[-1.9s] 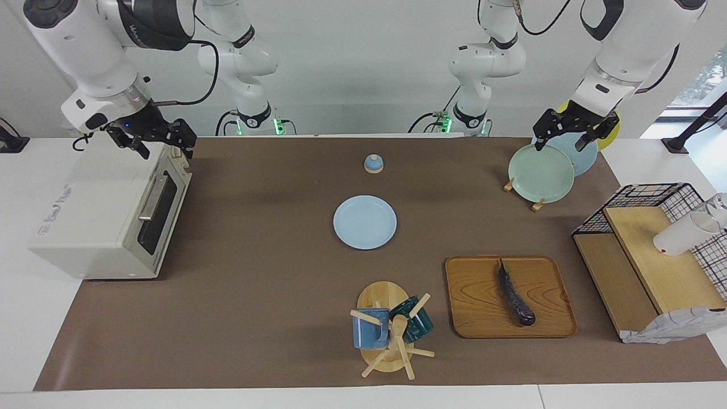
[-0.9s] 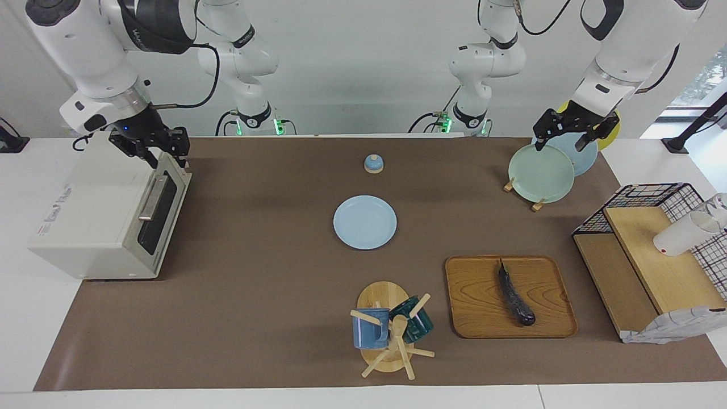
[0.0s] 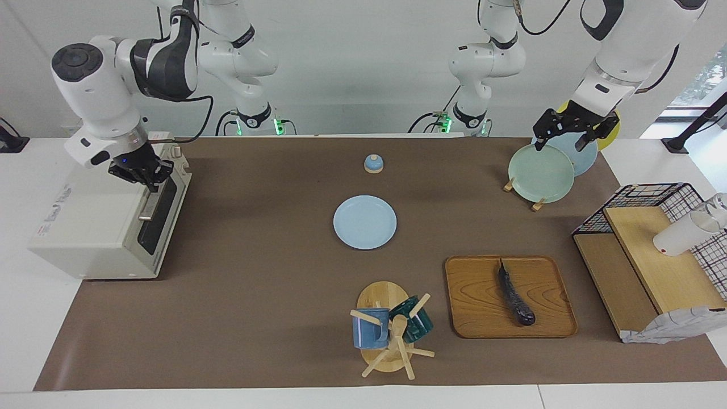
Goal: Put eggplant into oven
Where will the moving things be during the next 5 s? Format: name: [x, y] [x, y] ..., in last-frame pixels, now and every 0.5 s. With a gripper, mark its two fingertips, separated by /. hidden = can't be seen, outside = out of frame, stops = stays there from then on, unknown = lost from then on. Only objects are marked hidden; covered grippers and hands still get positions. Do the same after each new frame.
toaster oven door: [157, 216] [157, 216] [159, 217] [172, 223] [184, 228] [193, 230] stops
robot's left gripper: [541, 148]/[578, 148] [541, 148]/[578, 148] [541, 148]/[578, 148] [541, 148]/[578, 148] [541, 148]/[578, 148] [541, 148]/[578, 148] [541, 148]/[578, 148] [541, 148]/[578, 148] [541, 148]/[578, 148] [541, 165]/[578, 165] [518, 237]/[551, 237]
robot's right gripper: [154, 189]/[154, 189] [152, 195]/[152, 195] [156, 197]/[157, 197] [191, 207]/[191, 207] [218, 226]/[218, 226] [228, 237]/[229, 237] [245, 237]/[245, 237] [248, 238]/[251, 238] [249, 234]/[261, 233] [246, 226]/[258, 225] [241, 213]/[254, 212]

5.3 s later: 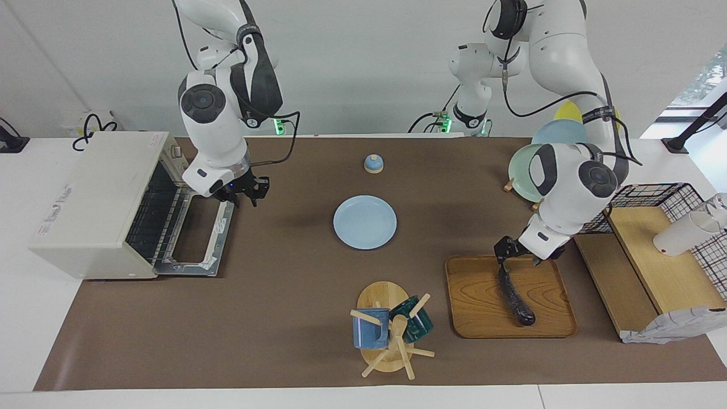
dark purple eggplant: [516, 295] [516, 295] [516, 295] [512, 280] [468, 251] [395, 220] [367, 221] [361, 223] stops
robot's left gripper: [503, 261]/[536, 262] [496, 285]/[528, 287] [489, 285]/[517, 287] [501, 277]/[509, 277] [459, 221]/[467, 221] [382, 208]/[390, 209] [358, 215]/[366, 215] [361, 212]/[387, 213] [470, 210]/[503, 211] [515, 178]/[551, 179] [522, 156]/[559, 156]
robot's right gripper: [238, 206]/[254, 205] [208, 178]/[225, 178] [199, 171]/[218, 171] [191, 169]/[222, 170] [189, 169]/[222, 170] [189, 169]/[222, 169] [189, 169]/[222, 169] [189, 169]/[222, 169] [240, 173]/[269, 168] [375, 195]/[394, 191] [393, 220]/[409, 215]

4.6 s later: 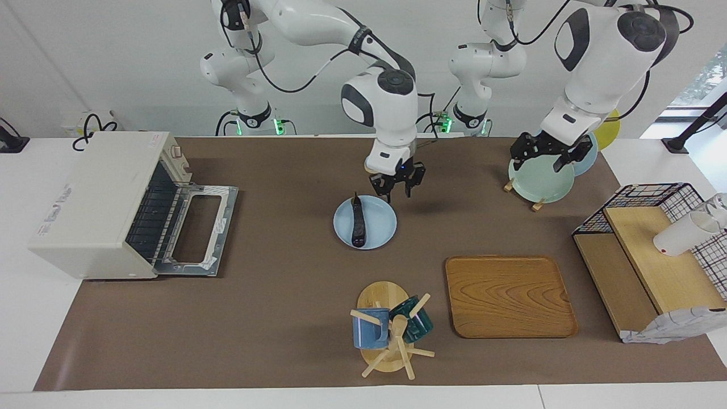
dark purple eggplant: [358, 223] [358, 223] [359, 223] [351, 226] [297, 230] [222, 218] [183, 215] [160, 218] [151, 215] stops
light blue plate: [365, 222] [365, 222] [365, 222] [358, 224] [305, 227] [231, 216] [193, 214] [170, 217] [162, 214] stops
robot's left gripper: [518, 169]/[555, 170] [521, 156]/[558, 156] [519, 157]/[556, 157] [522, 155]/[560, 155] stops
robot's right gripper: [387, 202]/[406, 197] [393, 221]/[406, 217] [386, 221]/[397, 218] [388, 216]/[389, 216] [342, 219]/[343, 219] [259, 210]/[260, 209] [215, 201]/[216, 200] [204, 205]/[205, 205] [195, 204]/[196, 203] [192, 202]/[194, 202] [201, 201]/[215, 197]

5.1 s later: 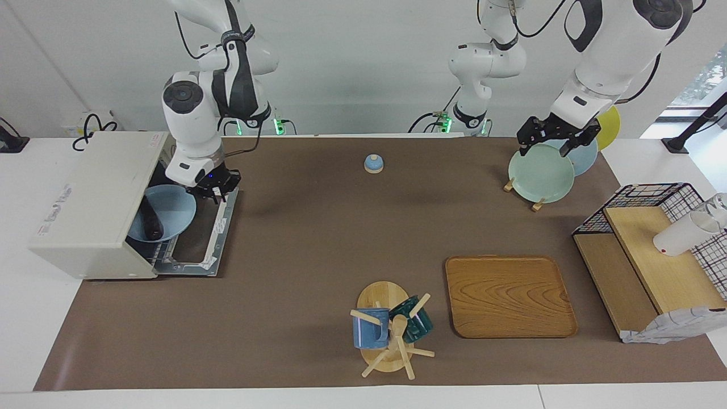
toaster oven door: [198, 231] [198, 231] [198, 231] [197, 231] [195, 231] [183, 227] [170, 223] [166, 221] stops
dark purple eggplant: [149, 215] [149, 215] [149, 215] [149, 215] [148, 215] [136, 214] [129, 214] hidden hidden hidden hidden
light blue plate: [160, 214] [160, 214] [160, 214] [160, 214] [159, 213] [149, 211] [141, 211] stops
robot's right gripper: [214, 202]/[223, 200] [241, 223]/[241, 223] [239, 228]/[240, 228] [232, 229]/[233, 229] [231, 230]/[231, 230] [212, 226]/[212, 226] [190, 216]/[190, 216] [173, 201]/[176, 200] [170, 176]/[178, 174] [209, 189]/[210, 189] [192, 198]/[193, 198]

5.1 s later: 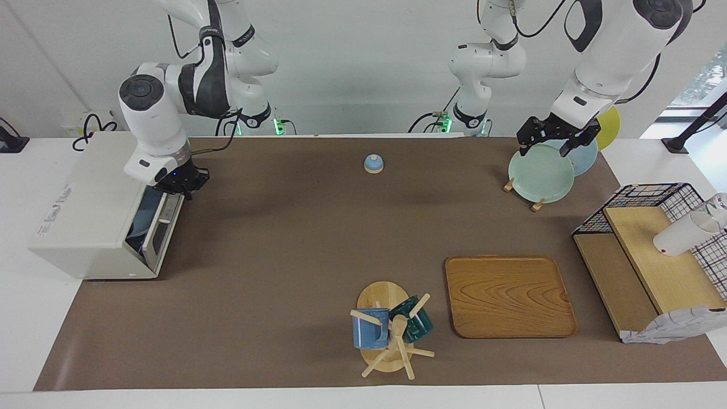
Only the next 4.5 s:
robot's right gripper: [188, 198]/[189, 198] [182, 195]/[182, 194] [170, 179]/[175, 178] [177, 168]/[201, 162] [167, 170]/[208, 163] [173, 168]/[214, 163] [170, 168]/[210, 163] [165, 161]/[207, 157] [164, 159]/[206, 156] [159, 159]/[201, 156]

